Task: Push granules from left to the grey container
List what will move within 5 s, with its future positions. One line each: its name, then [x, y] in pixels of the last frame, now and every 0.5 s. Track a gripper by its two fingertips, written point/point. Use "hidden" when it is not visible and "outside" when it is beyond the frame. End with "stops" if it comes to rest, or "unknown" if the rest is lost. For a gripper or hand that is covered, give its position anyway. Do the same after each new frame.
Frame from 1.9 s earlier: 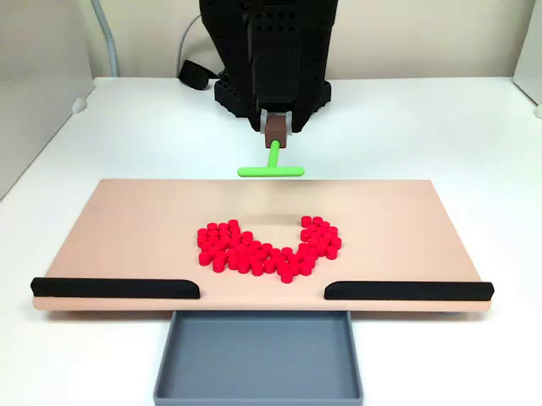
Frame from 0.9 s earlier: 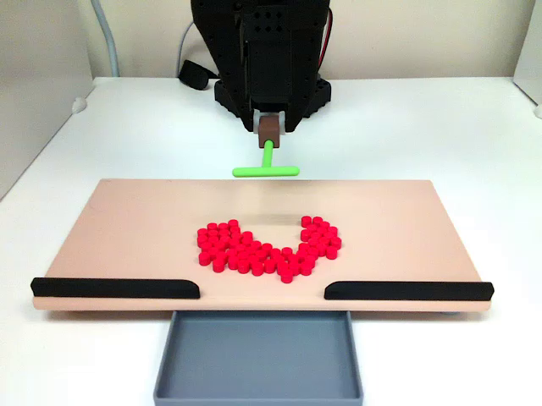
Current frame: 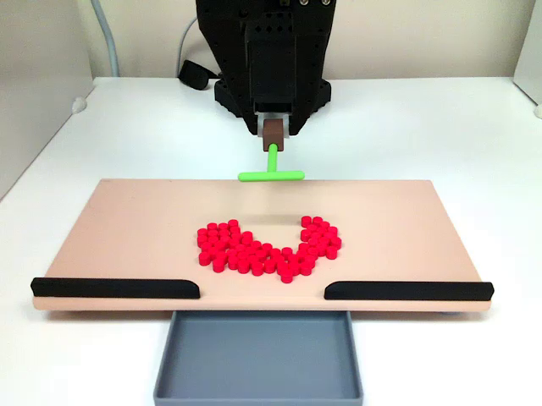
green T-shaped pusher with brown handle: [272, 155] [271, 155] [296, 151] [327, 138] [360, 143] [384, 171] [406, 197] [408, 212] [407, 226] [400, 234] [394, 237]
gripper: [270, 126]/[281, 126] [270, 126]/[281, 126] [295, 124]/[305, 124] [342, 107]/[351, 109] [385, 110]/[392, 114] [414, 144]/[419, 149] [446, 173]/[451, 179] [452, 193]/[456, 199] [449, 201]/[454, 207] [441, 213]/[445, 219] [433, 215]/[437, 222]

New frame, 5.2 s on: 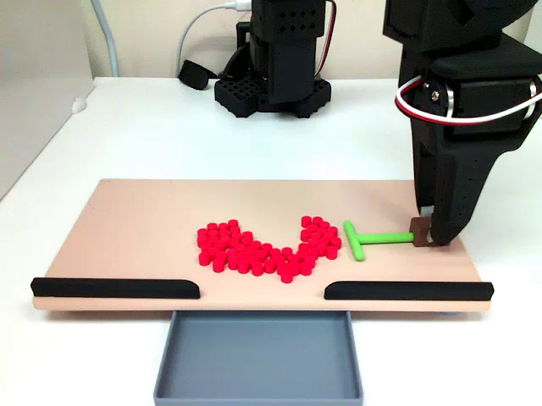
green T-shaped pusher with brown handle: [391, 238] [382, 241] [380, 244] [369, 247] [362, 250] [352, 252] [345, 255] [340, 257] [333, 259] [328, 262] [325, 263]
pile of red granules: [268, 249] [267, 249] [267, 249] [264, 249] [263, 249] [261, 250] [259, 251] [258, 252] stops
gripper: [431, 216]/[435, 223] [421, 219]/[425, 226] [411, 223]/[416, 230] [399, 227]/[403, 233] [389, 229]/[394, 235] [379, 231]/[384, 238] [370, 233]/[376, 241] [362, 235]/[368, 242] [353, 236]/[359, 242] [351, 237]/[358, 242] [343, 238]/[351, 243]

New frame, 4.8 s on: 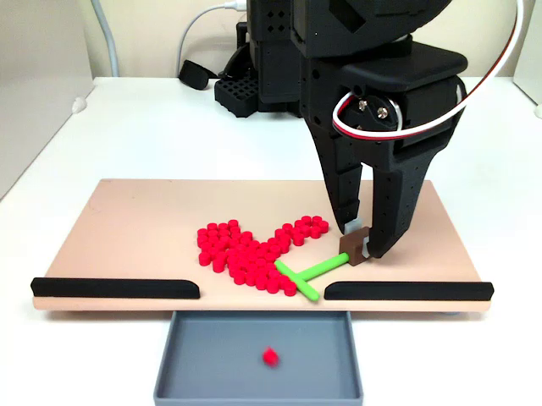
green T-shaped pusher with brown handle: [326, 263] [324, 264] [324, 265] [319, 267] [317, 269] [315, 270] [314, 271] [308, 271] [304, 240] [306, 158] [302, 104]
gripper: [346, 237]/[353, 243] [343, 238]/[350, 243] [340, 239]/[350, 245] [336, 240]/[346, 245] [332, 240]/[341, 245] [325, 242]/[334, 245] [319, 243]/[330, 247] [320, 240]/[331, 244] [318, 223]/[329, 226] [318, 138]/[329, 140] [294, 75]/[304, 74]

